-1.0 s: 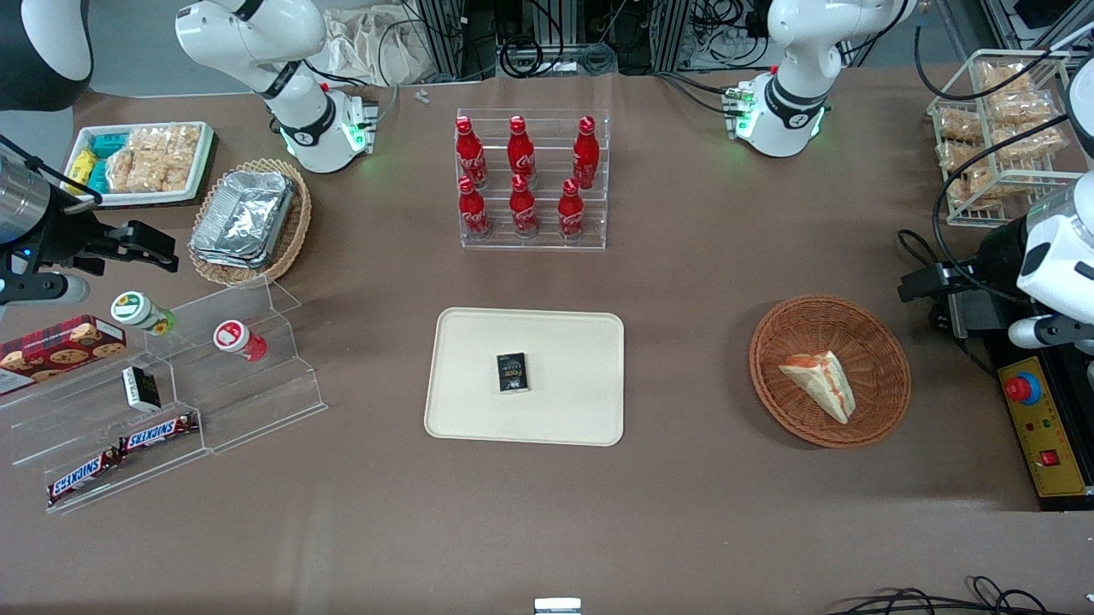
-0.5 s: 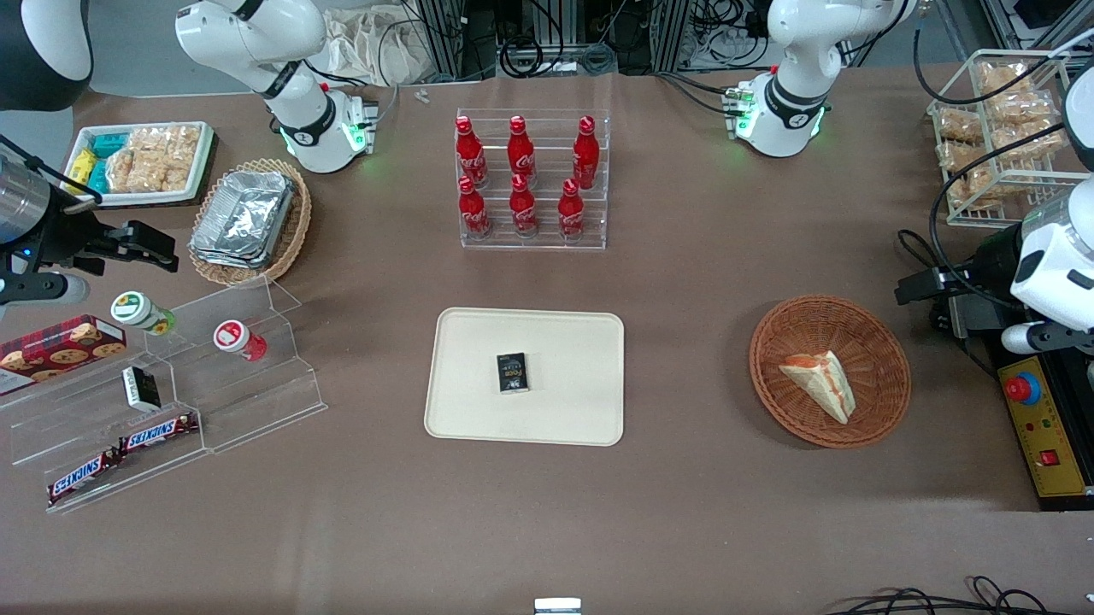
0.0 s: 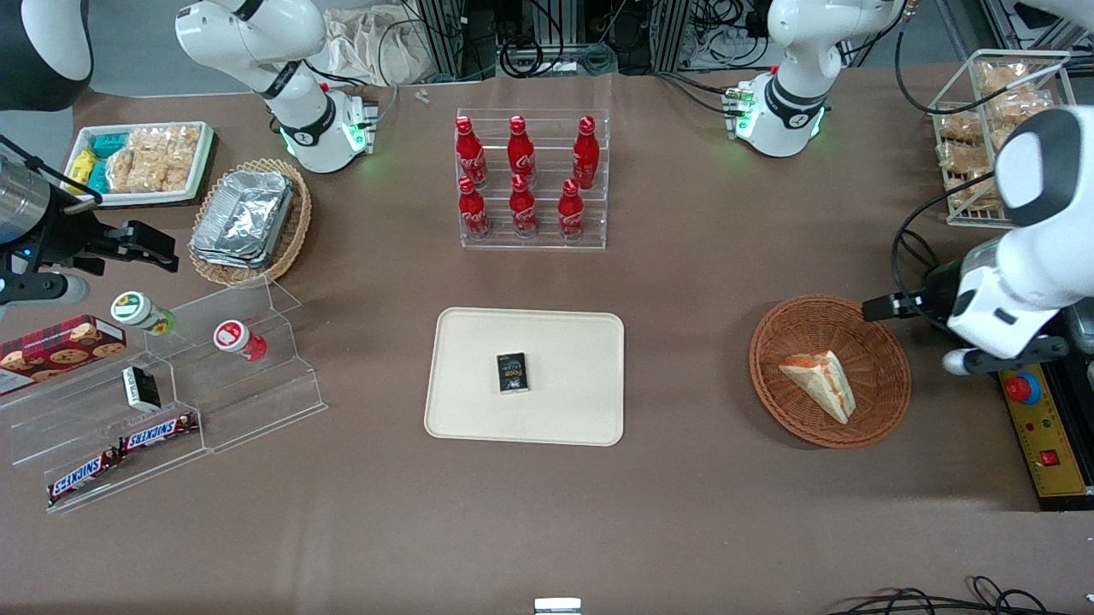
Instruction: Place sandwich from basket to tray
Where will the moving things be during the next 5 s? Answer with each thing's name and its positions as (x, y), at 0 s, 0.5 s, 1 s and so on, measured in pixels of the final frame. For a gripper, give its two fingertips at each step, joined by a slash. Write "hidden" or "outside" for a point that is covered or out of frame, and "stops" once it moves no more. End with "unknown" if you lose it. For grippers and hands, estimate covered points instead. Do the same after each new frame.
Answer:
triangular sandwich: (822, 381) (822, 381) (822, 381) (822, 381) (820, 375) (825, 358) (839, 327) (751, 329) (645, 345) (604, 361) (599, 369)
gripper: (868, 323)/(920, 313) (835, 345)/(883, 332) (826, 371)/(864, 349) (812, 382)/(846, 359) (812, 380)/(830, 368) (816, 347)/(823, 343) (846, 308)/(854, 305) (758, 314)/(768, 313) (632, 326)/(640, 327) (599, 344)/(607, 345) (592, 356)/(605, 357)

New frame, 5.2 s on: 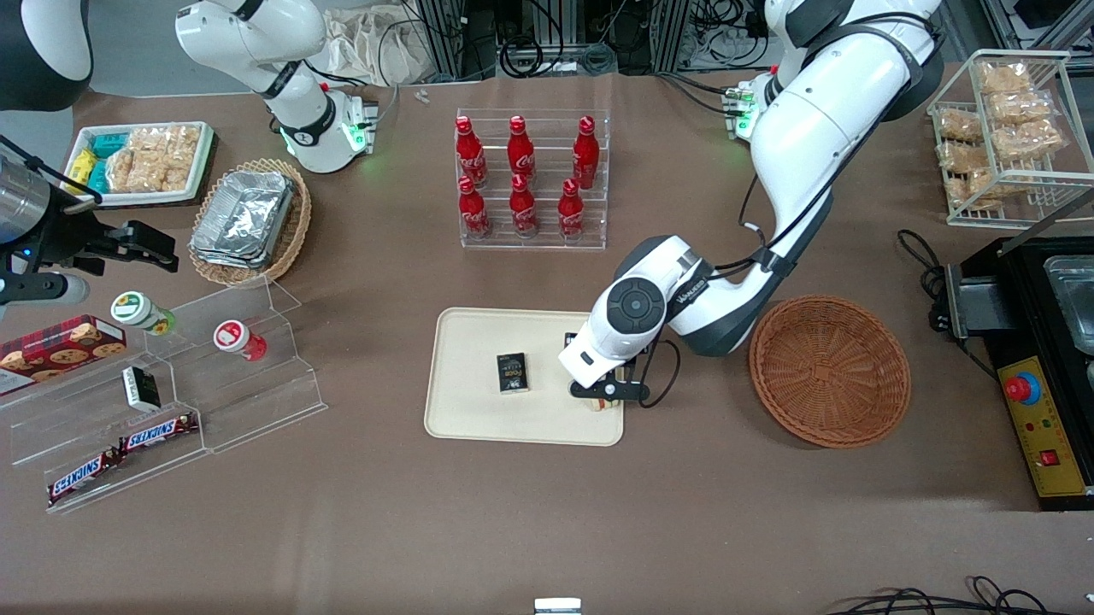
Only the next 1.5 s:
gripper: (586, 357)/(611, 358) (608, 353)/(658, 351) (707, 329)/(764, 329) (817, 300)/(882, 292)

